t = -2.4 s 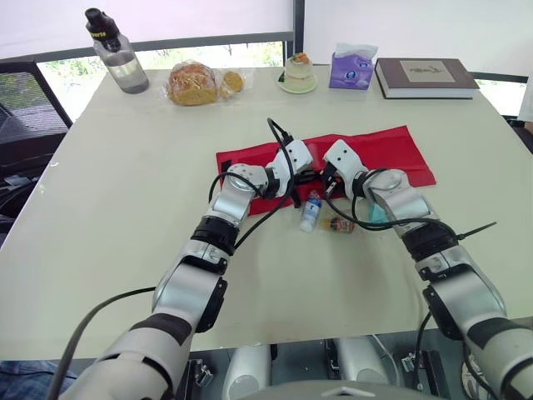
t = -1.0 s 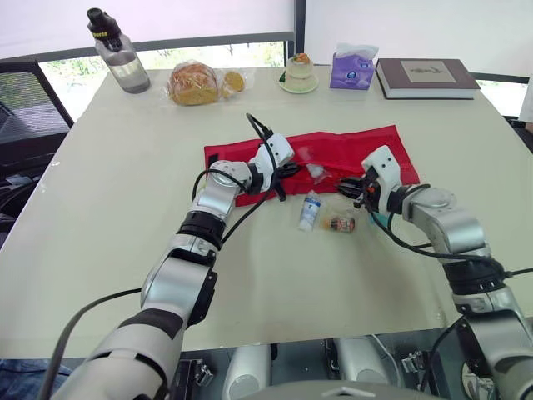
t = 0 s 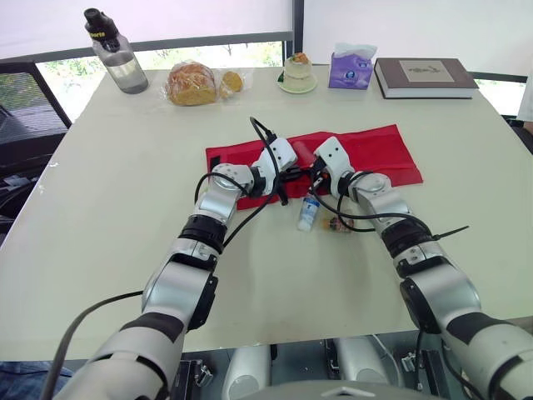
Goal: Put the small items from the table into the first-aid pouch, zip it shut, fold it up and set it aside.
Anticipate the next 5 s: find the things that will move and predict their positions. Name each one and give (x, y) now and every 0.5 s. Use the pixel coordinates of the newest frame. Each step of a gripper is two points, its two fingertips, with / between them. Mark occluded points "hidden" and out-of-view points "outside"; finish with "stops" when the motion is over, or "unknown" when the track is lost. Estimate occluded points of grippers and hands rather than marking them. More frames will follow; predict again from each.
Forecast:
small white bottle with blue label: (310, 212) (310, 212) (310, 212) (310, 212) (310, 212) (310, 212) (310, 212) (310, 209) (374, 221) (441, 239) (445, 245)
left gripper: (305, 169)/(306, 172) (303, 169)/(304, 172) (295, 170)/(296, 173) (294, 171)/(294, 174) (292, 173)/(293, 175) (292, 174)/(292, 176) (292, 175)/(293, 177) (293, 175)/(294, 177) (294, 175)/(295, 178) (297, 176)/(298, 179) (300, 178)/(301, 180)
right gripper: (306, 169)/(305, 173) (314, 172)/(312, 175) (416, 170)/(404, 208) (389, 173)/(380, 212) (363, 176)/(355, 217) (338, 181)/(332, 223) (315, 190)/(310, 230) (301, 200)/(299, 222) (360, 223)/(358, 232) (423, 238)/(424, 256) (441, 228)/(440, 264)

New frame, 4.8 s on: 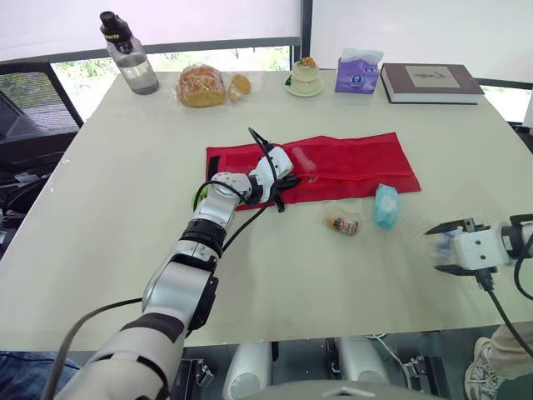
small white bottle with blue label: (445, 246) (446, 244) (447, 245) (423, 231) (393, 213) (363, 195) (346, 188) (339, 180) (342, 179) (342, 180) (331, 179)
green plush ring: (209, 198) (210, 198) (211, 198) (213, 198) (216, 197) (218, 197) (221, 199) (225, 201) stops
left gripper: (300, 177)/(301, 180) (301, 178)/(301, 181) (301, 178)/(302, 180) (304, 177)/(305, 179) (307, 176)/(308, 178) (310, 175)/(311, 177) (310, 173)/(311, 176) (313, 173)/(314, 176) stops
right gripper: (425, 233)/(433, 267) (466, 219)/(450, 259) (466, 243)/(433, 249) (438, 234)/(411, 236) (403, 216)/(387, 221) (369, 198)/(364, 206) (352, 191)/(347, 198) (342, 179)/(336, 186) (344, 179)/(338, 186) (345, 179)/(339, 186) (335, 178)/(329, 185)

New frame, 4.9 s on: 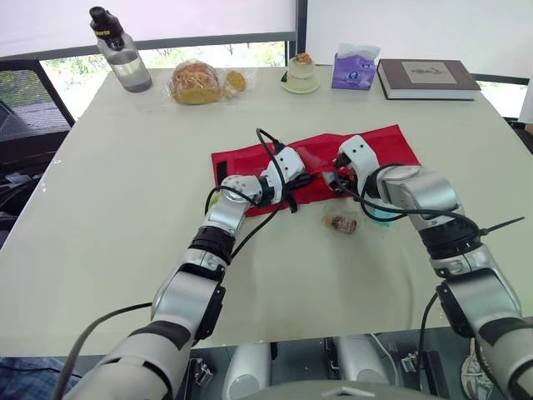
small white bottle with blue label: (331, 179) (327, 178) (324, 177) (325, 177) (324, 178) (328, 182) (332, 178) (332, 169) (333, 168) (334, 169) (331, 165)
right gripper: (336, 178)/(330, 185) (331, 178)/(325, 184) (327, 177)/(321, 184) (329, 177)/(323, 183) (326, 177)/(320, 183) (332, 182)/(326, 189) (337, 179)/(331, 185) (332, 174)/(326, 179) (337, 178)/(333, 182) (346, 183)/(343, 187) (340, 176)/(337, 179)

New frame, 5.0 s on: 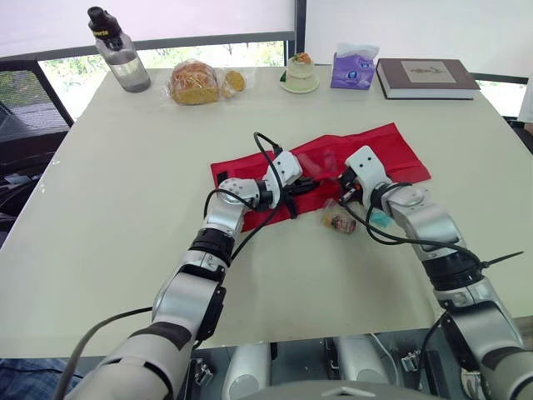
red first-aid pouch: (321, 173) (318, 173) (317, 173) (313, 173) (313, 176) (311, 176) (306, 173) stops
white wrapped gauze roll: (309, 165) (306, 167) (303, 168) (297, 166) (297, 168) (294, 168) (289, 165) stops
small white bottle with blue label: (331, 165) (323, 163) (317, 163) (314, 165) (314, 169) (311, 169) (306, 167) stops
small brown bottle in clear wrap: (340, 222) (340, 222) (340, 222) (340, 222) (342, 222) (343, 222) (344, 223) (344, 223) (345, 223) (346, 222) (334, 204)
left gripper: (321, 182)/(321, 184) (319, 184)/(320, 187) (317, 185)/(318, 188) (308, 181)/(309, 183) (307, 185)/(308, 187) (302, 185)/(303, 187) (297, 181)/(298, 183) stops
right gripper: (340, 176)/(337, 179) (328, 178)/(326, 182) (321, 183)/(319, 187) (347, 172)/(346, 175) (409, 194)/(395, 218) (484, 200)/(463, 236) (530, 193)/(513, 229) (464, 197)/(446, 234) (370, 203)/(358, 238) (350, 214)/(344, 233) (340, 201)/(335, 214)

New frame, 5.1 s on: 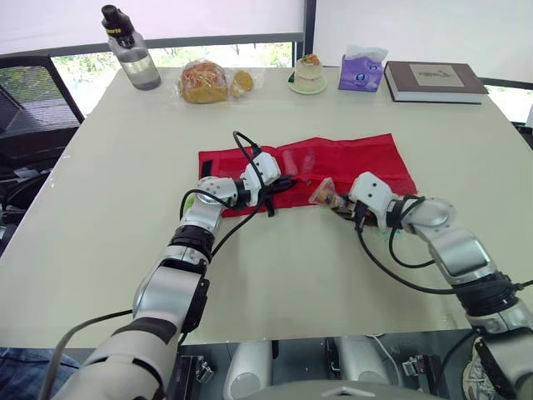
red first-aid pouch: (308, 173) (310, 173) (312, 175) (314, 176) (315, 177) (315, 177) (314, 177) (300, 176) (272, 179) (237, 189) (242, 189)
white wrapped gauze roll: (290, 163) (291, 163) (294, 165) (297, 167) (297, 168) (298, 168) (296, 170) (283, 168) (253, 171) (222, 178) (227, 177)
small white bottle with blue label: (308, 165) (310, 165) (310, 165) (311, 166) (312, 166) (313, 167) (310, 167) (296, 166) (266, 169) (236, 177) (241, 177)
small brown bottle in clear wrap: (331, 199) (324, 189) (325, 181) (328, 175) (330, 173) (328, 167) (322, 163) (309, 162) (281, 168) (251, 177) (254, 177)
teal wipes packet: (386, 212) (386, 212) hidden hidden (389, 210) (389, 210) (389, 210) (383, 209) (368, 212) (364, 218) (367, 219)
green plush ring: (202, 206) (204, 207) (208, 210) (212, 213) (213, 214) (214, 215) hidden hidden hidden hidden hidden
left gripper: (297, 179)/(298, 182) (299, 178)/(300, 181) (303, 181)/(304, 183) (308, 184)/(309, 186) (309, 184)/(310, 187) (310, 186)/(311, 188) (311, 187)/(312, 190) (293, 185)/(293, 188) (259, 190)/(260, 193) (223, 200)/(223, 202) (230, 176)/(242, 212)
right gripper: (338, 198)/(332, 209) (332, 190)/(327, 199) (330, 184)/(324, 192) (328, 178)/(323, 185) (333, 184)/(329, 198) (329, 179)/(326, 184) (321, 176)/(319, 179) (341, 182)/(339, 186) (416, 191)/(386, 217) (426, 188)/(399, 218) (417, 186)/(391, 219)

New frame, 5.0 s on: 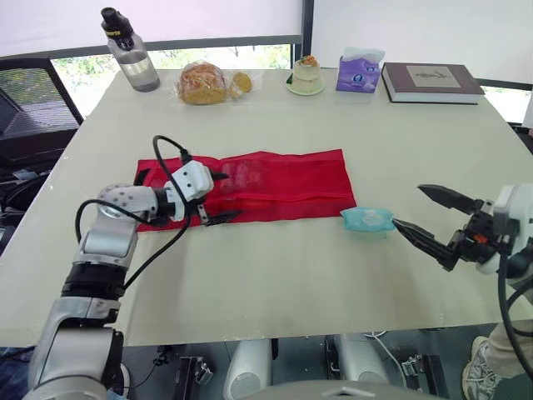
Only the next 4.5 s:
red first-aid pouch: (242, 189) (242, 189) (242, 189) (245, 188) (248, 187) (251, 187) (254, 187) (257, 187) (261, 187) (268, 189)
small white bottle with blue label: (241, 177) (241, 177) (241, 177) (244, 176) (247, 174) (251, 173) (254, 173) (257, 173) (260, 172) (267, 174)
small brown bottle in clear wrap: (254, 177) hidden (254, 177) (257, 175) (260, 174) (264, 173) (267, 173) (270, 172) (273, 171) (280, 173)
teal wipes packet: (367, 219) (367, 219) (367, 219) (368, 219) (368, 219) (368, 218) (368, 218) (369, 212) (370, 206) (360, 194)
green plush ring: hidden (123, 216) (123, 216) (126, 217) (129, 218) (132, 219) (135, 219) (139, 220) (144, 220) (152, 221)
left gripper: (230, 176)/(242, 212) (292, 165)/(301, 199) (304, 167)/(311, 203) (311, 170)/(316, 196) (317, 174)/(319, 187) (322, 177)/(322, 179) (325, 177)/(325, 180) (329, 178)/(329, 180) (334, 178)/(334, 181) (344, 185)/(344, 188)
right gripper: (417, 186)/(391, 219) (406, 197)/(381, 229) (409, 198)/(382, 230) (405, 199)/(381, 232) (400, 201)/(379, 235) (393, 202)/(376, 237) (378, 206)/(371, 239) (382, 207)/(376, 229) (386, 208)/(381, 218) (371, 198)/(365, 205)

